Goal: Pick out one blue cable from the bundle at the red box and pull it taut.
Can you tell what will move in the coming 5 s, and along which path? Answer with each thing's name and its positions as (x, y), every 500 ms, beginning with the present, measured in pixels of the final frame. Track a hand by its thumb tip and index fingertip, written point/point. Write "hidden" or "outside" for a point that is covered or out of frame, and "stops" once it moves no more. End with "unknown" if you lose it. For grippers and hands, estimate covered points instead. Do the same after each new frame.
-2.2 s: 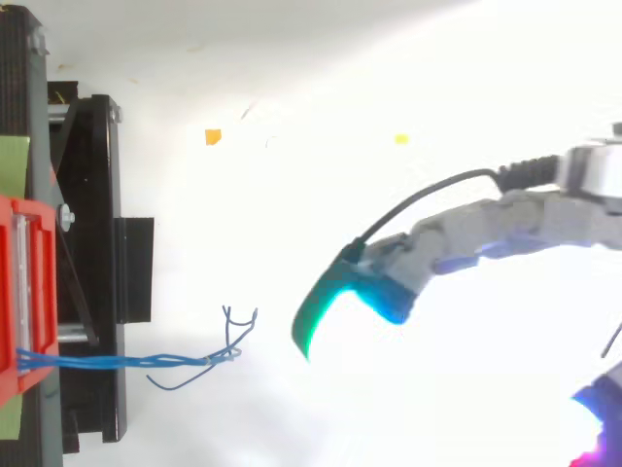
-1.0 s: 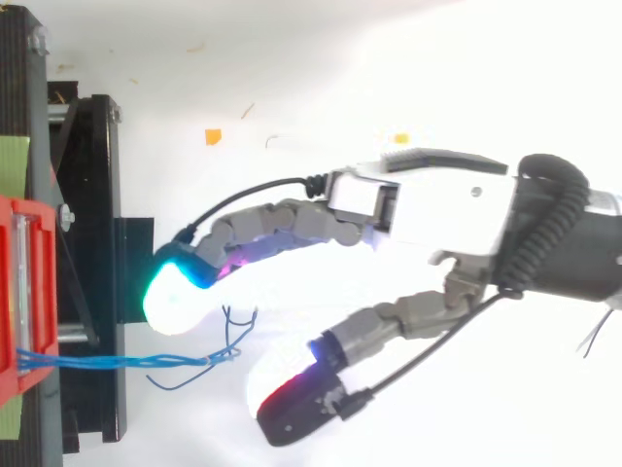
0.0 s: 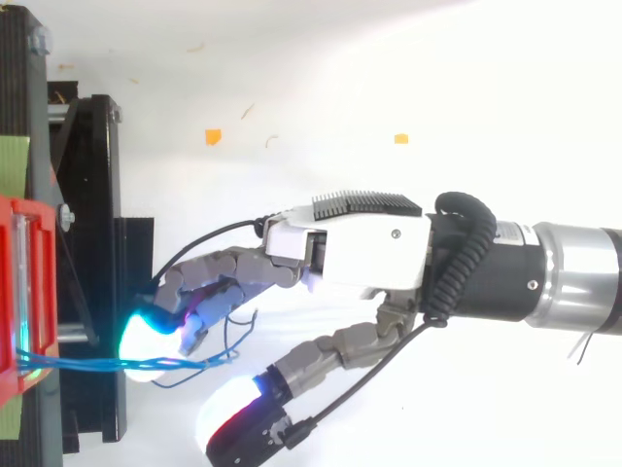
blue cable: (155, 363) (155, 363) (162, 370) (163, 381) (163, 374) (163, 364) (163, 361) (164, 357) (165, 352) (165, 345) (165, 338)
bundle of blue cables: (146, 364) (146, 365) (151, 371) (152, 381) (152, 376) (152, 368) (152, 365) (152, 362) (152, 357) (153, 351) (154, 345)
robot hand with glowing fingertips: (207, 444)/(143, 370) (198, 446)/(151, 391) (186, 447)/(148, 405) (180, 441)/(151, 415) (176, 424)/(153, 407) (176, 410)/(154, 396) (189, 416)/(155, 394) (193, 415)/(161, 392) (187, 403)/(166, 388) (181, 385)/(171, 383) (174, 368)/(176, 377)

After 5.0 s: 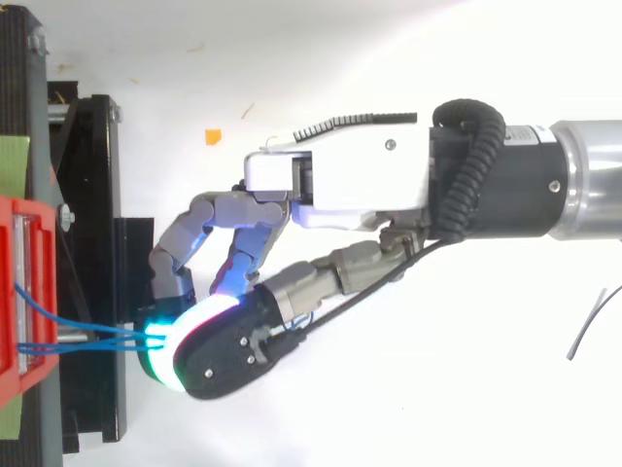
blue cable: (165, 338) (166, 332) (168, 330) (169, 325) (171, 333) (171, 334) (171, 334) (169, 343) (167, 359) (166, 369) (168, 369)
bundle of blue cables: (154, 345) (154, 344) (154, 346) (156, 353) (159, 362) (159, 362) (159, 362) (157, 362) (155, 369) (154, 377) (154, 378)
robot hand with glowing fingertips: (174, 368)/(176, 377) (183, 375)/(183, 369) (190, 384)/(191, 367) (209, 400)/(203, 368) (246, 422)/(206, 378) (222, 414)/(190, 377) (175, 362)/(182, 372) (178, 372)/(184, 370) (194, 387)/(187, 370) (206, 399)/(185, 372) (214, 405)/(186, 371)

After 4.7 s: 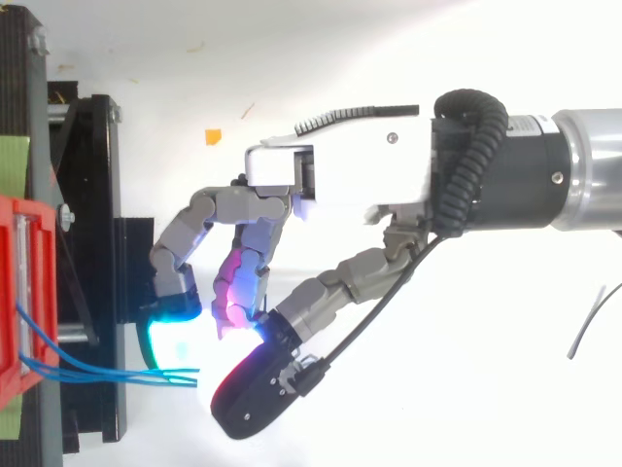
blue cable: (167, 371) (169, 368) (169, 368) (169, 368) (169, 367) (171, 369) (173, 374) (174, 388) (175, 389) (176, 381) (177, 377)
bundle of blue cables: (154, 379) (154, 377) (154, 378) (154, 391) (154, 395) (154, 399) (154, 407) (154, 421) stops
robot hand with glowing fingertips: (209, 403)/(182, 373) (218, 406)/(189, 371) (217, 405)/(189, 371) (208, 401)/(188, 371) (206, 399)/(188, 371) (208, 401)/(190, 371) (207, 408)/(192, 377) (210, 426)/(199, 390) (207, 424)/(201, 396) (201, 409)/(198, 397) (199, 402)/(197, 397)

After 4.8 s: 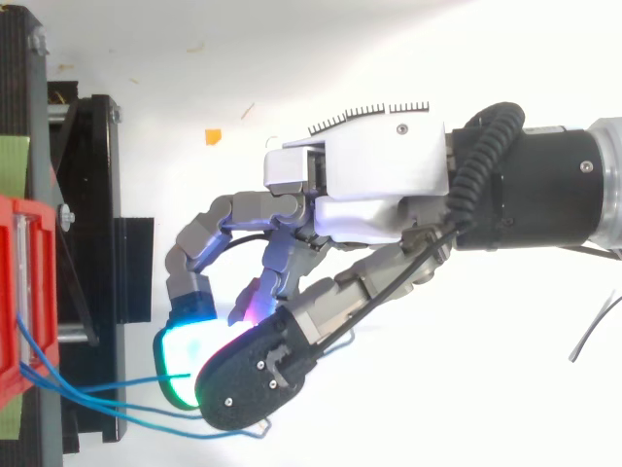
blue cable: (177, 377) (177, 377) (177, 377) (178, 378) (178, 379) (181, 390) (190, 392) (196, 389) (196, 392) (206, 389) (212, 384)
bundle of blue cables: (155, 420) (155, 420) (155, 420) (155, 421) (155, 422) (155, 430) (155, 427) (155, 423) (155, 425) (159, 415) (161, 408)
robot hand with glowing fingertips: (197, 400)/(196, 397) (201, 404)/(199, 397) (205, 409)/(202, 397) (207, 412)/(203, 397) (207, 414)/(204, 397) (216, 428)/(211, 405) (229, 425)/(225, 400) (234, 421)/(231, 395) (234, 425)/(229, 398) (268, 420)/(257, 388) (286, 416)/(271, 381)

